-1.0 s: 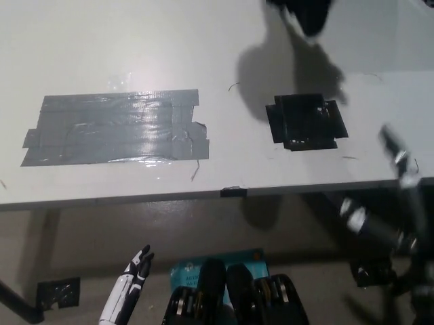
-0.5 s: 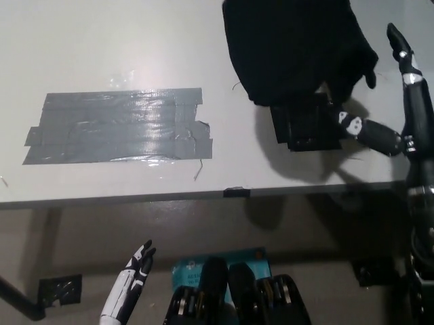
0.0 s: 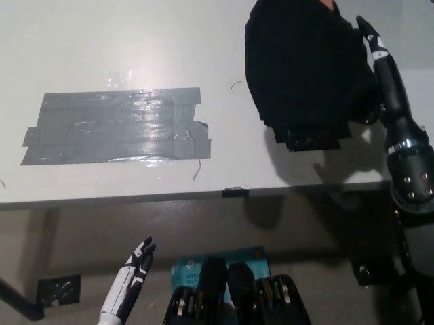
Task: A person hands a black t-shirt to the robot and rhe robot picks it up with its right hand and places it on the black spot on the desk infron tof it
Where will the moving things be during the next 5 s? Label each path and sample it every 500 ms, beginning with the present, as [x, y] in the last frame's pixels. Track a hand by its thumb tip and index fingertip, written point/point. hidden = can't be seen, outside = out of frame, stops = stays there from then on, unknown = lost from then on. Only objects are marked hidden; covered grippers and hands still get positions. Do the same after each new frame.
black t-shirt: [309, 66] [315, 73] [324, 49] [311, 41] [290, 106] [288, 120] stops
left robot hand: [146, 267]/[151, 238] [147, 264]/[151, 232] [149, 257]/[152, 222] [149, 249]/[153, 213] [154, 246]/[153, 214] [159, 252]/[153, 216] [162, 255]/[154, 216] [163, 246]/[155, 208] [164, 240]/[156, 202] [162, 241]/[156, 204] [154, 252]/[155, 217]
right robot hand: [334, 92]/[359, 16] [344, 69]/[355, 12] [359, 20]/[370, 0] [327, 12]/[332, 0] [303, 95]/[295, 76] [306, 118]/[298, 87] [327, 126]/[317, 74] [358, 129]/[339, 65] [391, 158]/[353, 69] [377, 277]/[342, 169] [315, 293]/[312, 217]
human hand: [332, 10]/[316, 9] [330, 28]/[313, 24] outside outside outside outside outside outside outside outside outside

